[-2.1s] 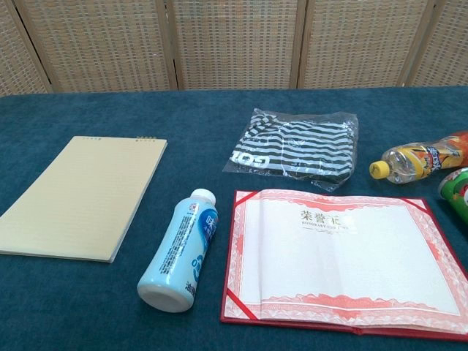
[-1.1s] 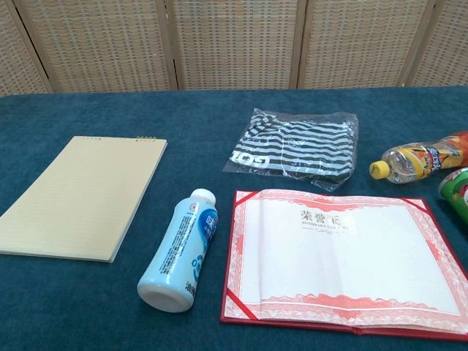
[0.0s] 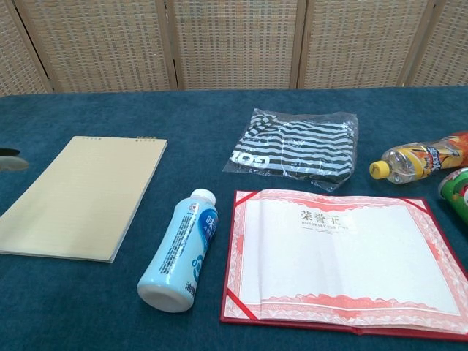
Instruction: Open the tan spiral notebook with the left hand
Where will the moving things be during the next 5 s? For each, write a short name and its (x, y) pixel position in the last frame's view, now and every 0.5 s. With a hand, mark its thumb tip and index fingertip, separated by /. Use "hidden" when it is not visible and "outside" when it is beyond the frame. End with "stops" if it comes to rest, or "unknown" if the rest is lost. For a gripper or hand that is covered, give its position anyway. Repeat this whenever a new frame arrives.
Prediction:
tan spiral notebook: (82, 196) (82, 196) (82, 195) (84, 194) (86, 191) (91, 183) (96, 175) (100, 167) (102, 163) (104, 158) (105, 155)
left five-fingered robot hand: (0, 238)/(29, 165) (15, 258)/(53, 189) (33, 254)/(68, 190) (45, 253)/(79, 190) (50, 249)/(84, 190) (57, 235)/(88, 182) (61, 215)/(92, 170) (67, 204)/(97, 166) (72, 192)/(100, 162) (74, 174)/(102, 146) (78, 170)/(101, 140)

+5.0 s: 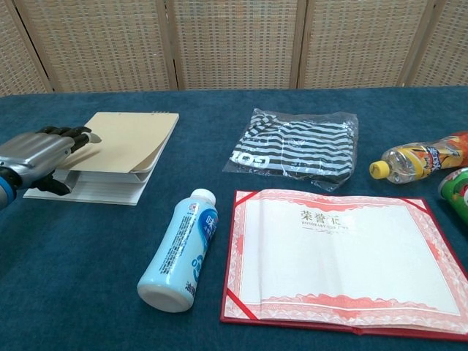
tan spiral notebook: (105, 155) (106, 153) (105, 154) (101, 156) (97, 159) (92, 165) (86, 172) (77, 186) (72, 198) (67, 215) (59, 238)
left five-fingered robot hand: (78, 170)/(101, 140) (75, 167)/(97, 136) (71, 159)/(89, 144) (63, 149)/(80, 146) (53, 145)/(71, 143) (48, 148)/(67, 145) (43, 154)/(64, 151) (35, 161)/(58, 157) (25, 171)/(52, 167) (13, 192)/(41, 188) (0, 224)/(16, 216)

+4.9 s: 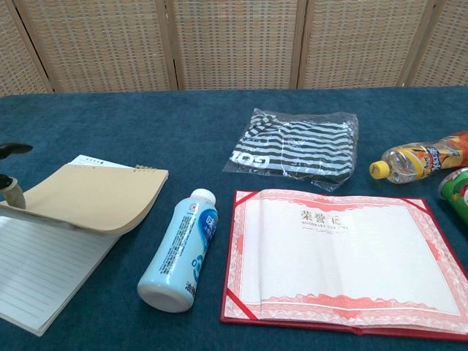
tan spiral notebook: (61, 233) (55, 254) (51, 267) (49, 274) (48, 267) (48, 251) (52, 230) (60, 210) (68, 199) (75, 194) (82, 193)
left five-fingered robot hand: (0, 216)/(22, 209) (0, 247)/(0, 237) outside outside outside (3, 148)/(12, 138) (15, 106)/(36, 100) (38, 73)/(51, 66) (59, 60)/(70, 54) (77, 54)/(89, 49) (91, 56)/(103, 43)

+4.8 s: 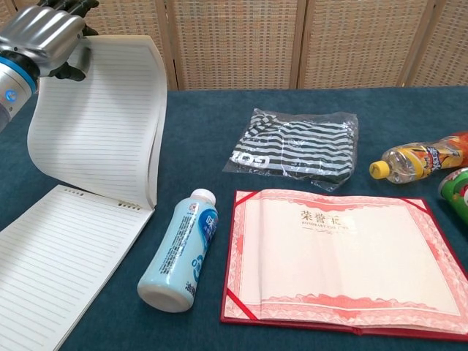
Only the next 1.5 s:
tan spiral notebook: (80, 191) (86, 195) (95, 204) (97, 205)
left five-fingered robot hand: (87, 48)/(100, 43) (96, 67)/(108, 43) (97, 77)/(112, 48) (94, 102)/(106, 46)

